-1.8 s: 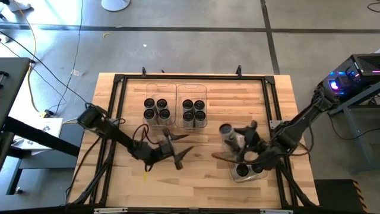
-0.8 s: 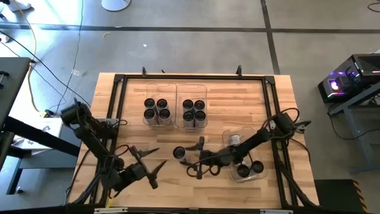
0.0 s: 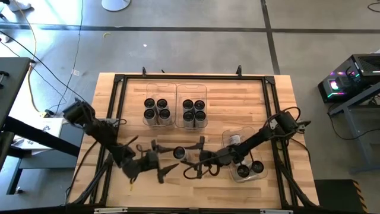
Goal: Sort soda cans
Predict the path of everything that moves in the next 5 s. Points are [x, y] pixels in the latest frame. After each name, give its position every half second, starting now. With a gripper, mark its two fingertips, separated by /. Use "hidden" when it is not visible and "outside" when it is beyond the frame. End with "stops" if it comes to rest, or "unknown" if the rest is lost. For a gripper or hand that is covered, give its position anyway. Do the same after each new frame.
silver can with black top: [236, 146] [236, 146] [236, 146] [238, 153] [239, 156] [239, 156] [239, 156] [240, 156] [242, 154] [244, 151] [239, 142]
robot's left gripper: [175, 150]/[179, 164] [184, 147]/[187, 160] [184, 150]/[186, 161] [182, 149]/[184, 160] [183, 148]/[186, 158] [184, 147]/[188, 159] [186, 145]/[189, 158] [186, 144]/[189, 157] [186, 145]/[189, 158] [186, 145]/[189, 158] [184, 139]/[189, 152]
robot's right gripper: [181, 161]/[182, 150] [181, 160]/[182, 149] [181, 159]/[183, 147] [185, 156]/[186, 143] [213, 141]/[217, 128] [230, 142]/[237, 134] [236, 141]/[245, 134] [234, 143]/[244, 137] [232, 145]/[241, 138] [231, 142]/[237, 136] [233, 133]/[239, 126]

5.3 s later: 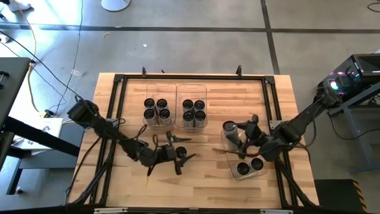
silver can with black top: [232, 134] [223, 140] [217, 144] [216, 144] [212, 148] [208, 152] [208, 153] [214, 146] [241, 143] [253, 149] [250, 152]
robot's left gripper: [191, 139]/[195, 153] [215, 142]/[217, 157] [221, 143]/[222, 156] [219, 145]/[220, 157] [208, 155]/[204, 165] [208, 154]/[203, 163] [208, 153]/[204, 163] [210, 145]/[205, 158] [208, 124]/[208, 139] [207, 126]/[208, 143] [207, 127]/[209, 144]
robot's right gripper: [227, 135]/[231, 125] [214, 149]/[217, 137] [212, 148]/[216, 135] [212, 150]/[216, 136] [222, 155]/[222, 138] [221, 157]/[216, 141] [212, 161]/[207, 147] [214, 155]/[212, 144] [239, 139]/[243, 129] [251, 147]/[256, 139] [250, 151]/[255, 144]

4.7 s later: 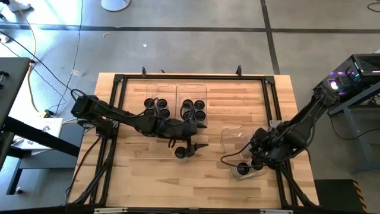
silver can with black top: [182, 154] [182, 154] [182, 154] [182, 154] [182, 154] [182, 154] [182, 154] [182, 154] [182, 154] [182, 154] [198, 147]
robot's left gripper: [207, 127]/[208, 144] [207, 127]/[209, 144] [207, 127]/[209, 144] [207, 127]/[209, 144] [207, 127]/[209, 144] [205, 131]/[206, 148] [171, 137]/[175, 156] [162, 151]/[168, 166] [175, 151]/[180, 165] [181, 147]/[186, 162] [180, 149]/[185, 164]
robot's right gripper: [250, 149]/[255, 142] [249, 152]/[255, 144] [250, 154]/[256, 145] [250, 153]/[256, 144] [251, 153]/[258, 143] [252, 149]/[259, 139] [232, 153]/[235, 138] [193, 164]/[192, 148] [180, 159]/[179, 146] [180, 160]/[179, 148] [191, 154]/[191, 144]

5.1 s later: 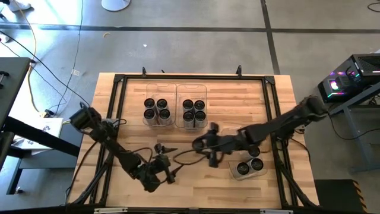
silver can with black top: [201, 146] [239, 142] [239, 150] [235, 154] [237, 155] [238, 156] [239, 156] [239, 156] [238, 154] [234, 149] [230, 139]
silver can with black top: [250, 153] [250, 153] [250, 153] hidden hidden hidden [251, 153] [251, 153] [249, 151] [246, 147] [242, 137]
silver can with black top: [240, 170] [240, 170] [240, 170] [240, 170] [240, 170] [240, 170] [240, 170] [240, 170] [238, 168] [234, 162] [229, 152]
silver can with black top: [253, 166] [253, 166] [253, 166] hidden hidden hidden [253, 166] [253, 166] [251, 164] [247, 160] [242, 150]
clear plastic bin: [243, 153] [243, 153] [243, 153] [243, 153] [243, 153] [243, 153] [243, 153] [243, 153] [241, 151] [238, 146] [234, 136]
robot's left gripper: [178, 149]/[184, 164] [177, 148]/[184, 163] [179, 143]/[187, 157] [181, 142]/[188, 156] [181, 142]/[188, 156] [181, 142]/[189, 156] [183, 135]/[192, 148] stops
robot's right gripper: [196, 152]/[196, 141] [239, 143]/[242, 132] [235, 155]/[237, 145] [232, 159]/[233, 148] [234, 162]/[235, 148] [257, 192]/[253, 176] [256, 203]/[256, 190] [252, 193]/[253, 189] [251, 178]/[251, 178] [245, 171]/[245, 171] [239, 162]/[239, 162]

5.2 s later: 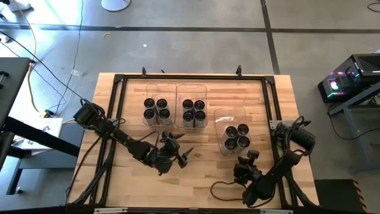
silver can with black top: [229, 135] [225, 127] [222, 119] [220, 115] [219, 112] [218, 109] stops
silver can with black top: [240, 133] [236, 125] [232, 117] [231, 114] [230, 111] stops
silver can with black top: [228, 147] [224, 138] [219, 130] [217, 125] [216, 122] [215, 119] stops
silver can with black top: [240, 145] [236, 137] [232, 128] [230, 124] [229, 122] stops
clear plastic bin: [232, 131] [229, 124] [226, 116] [225, 113] [224, 110] stops
robot's left gripper: [185, 134]/[194, 147] [185, 134]/[194, 147] [185, 134]/[194, 147] [185, 135]/[194, 148] [185, 135]/[194, 148] [185, 136]/[194, 149] [181, 137]/[189, 150] [182, 116]/[185, 126] [168, 120]/[168, 128] [157, 114]/[157, 122] [154, 114]/[154, 121]
robot's right gripper: [239, 157]/[239, 157] [237, 147]/[237, 147] [230, 140]/[230, 140] [223, 135]/[223, 135] [222, 132]/[222, 132] [222, 131]/[222, 131] [228, 147]/[228, 147] [254, 143]/[254, 143] [255, 138]/[255, 138] [250, 136]/[250, 136] [248, 119]/[248, 119]

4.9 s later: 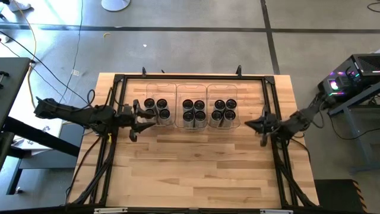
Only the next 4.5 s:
robot's left gripper: [156, 116]/[156, 123] [146, 109]/[145, 116] [150, 114]/[150, 121] [150, 119]/[149, 126] [152, 120]/[151, 127] [152, 118]/[151, 125] [150, 118]/[150, 124] [149, 115]/[149, 122] [149, 113]/[149, 119] [150, 116]/[150, 123]
robot's right gripper: [244, 124]/[244, 124] [249, 120]/[249, 120] [242, 126]/[242, 126] [242, 120]/[242, 120] [238, 120]/[238, 120] stops

